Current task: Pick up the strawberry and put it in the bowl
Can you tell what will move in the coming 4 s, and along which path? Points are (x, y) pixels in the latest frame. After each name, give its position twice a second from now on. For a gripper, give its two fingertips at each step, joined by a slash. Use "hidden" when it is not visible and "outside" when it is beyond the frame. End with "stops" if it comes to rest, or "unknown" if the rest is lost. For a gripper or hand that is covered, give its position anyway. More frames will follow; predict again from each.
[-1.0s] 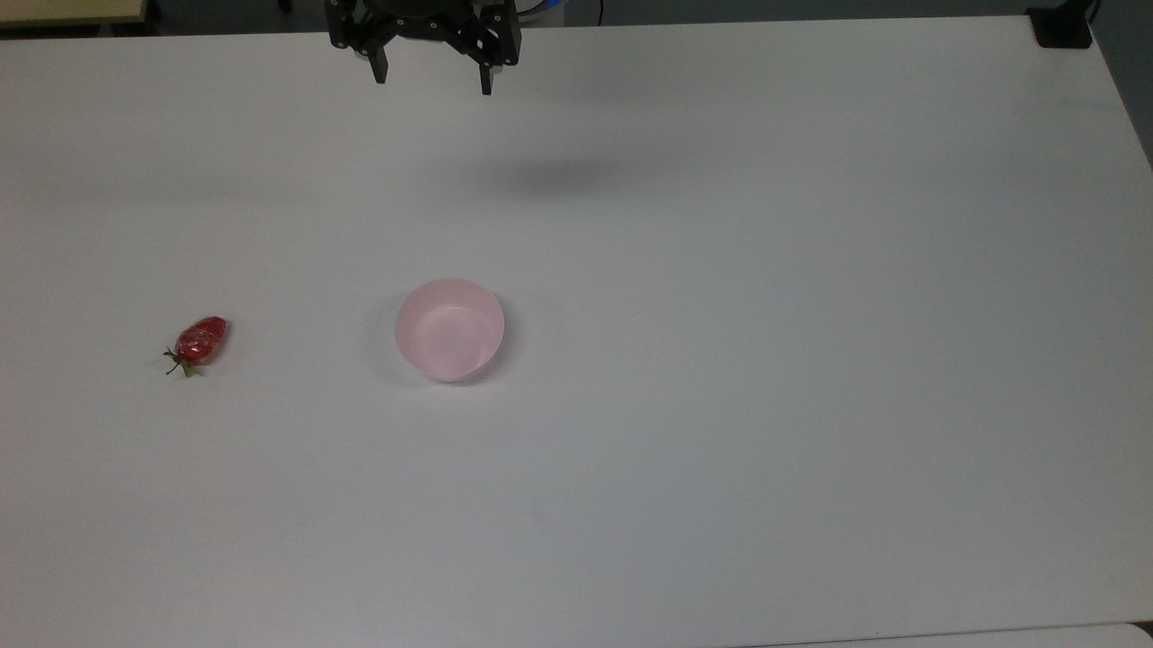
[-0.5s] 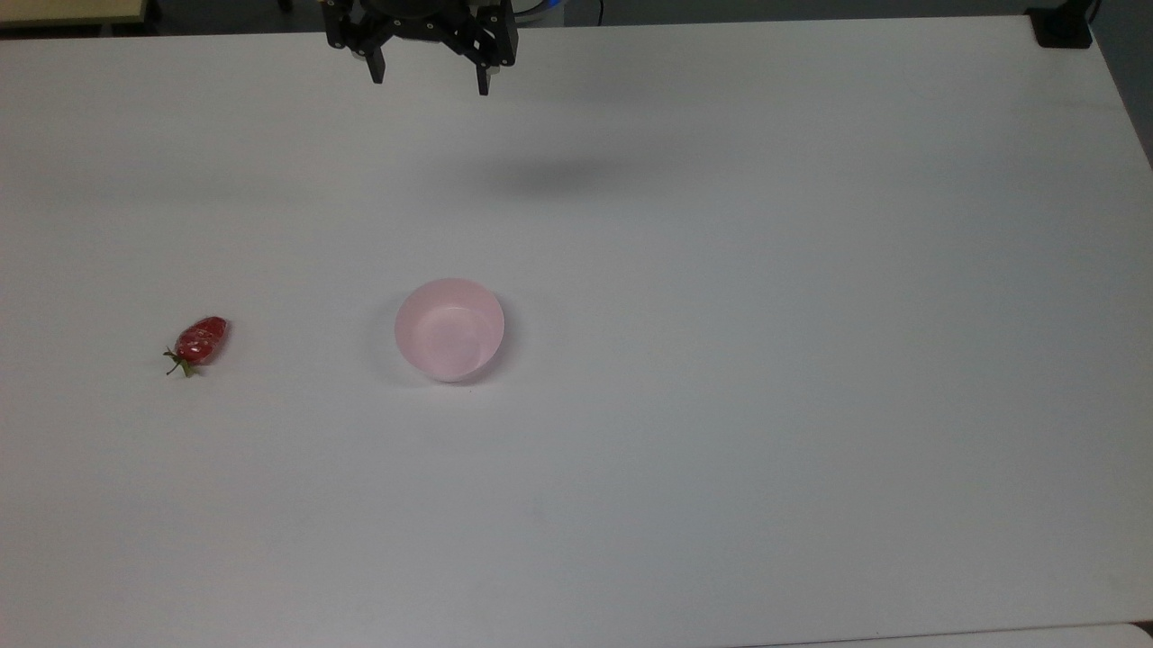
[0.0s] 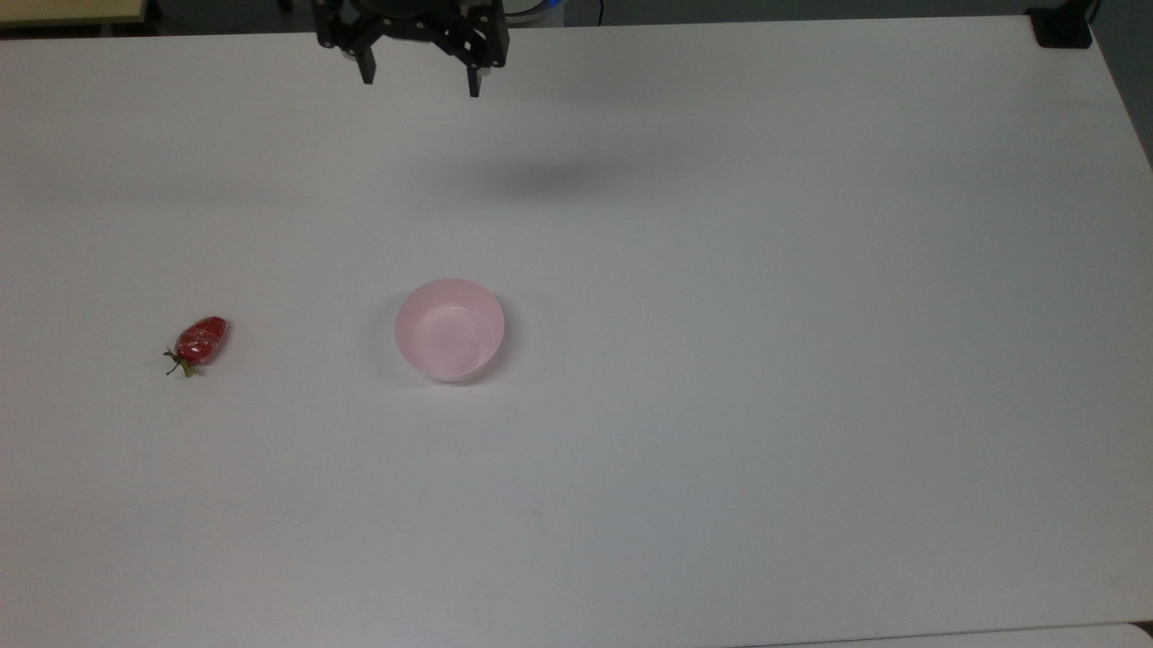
red strawberry: (198, 342) (198, 342) (198, 342) (198, 342) (190, 344) (238, 336) (411, 320) (462, 339) (449, 337)
gripper: (371, 78)/(467, 90) (211, 182)/(301, 204) (144, 306)/(220, 333) (160, 333)/(224, 362) (181, 351)/(211, 365) (165, 336)/(198, 351) (396, 322)/(433, 328) (440, 334)/(481, 340) (394, 302)/(477, 321)

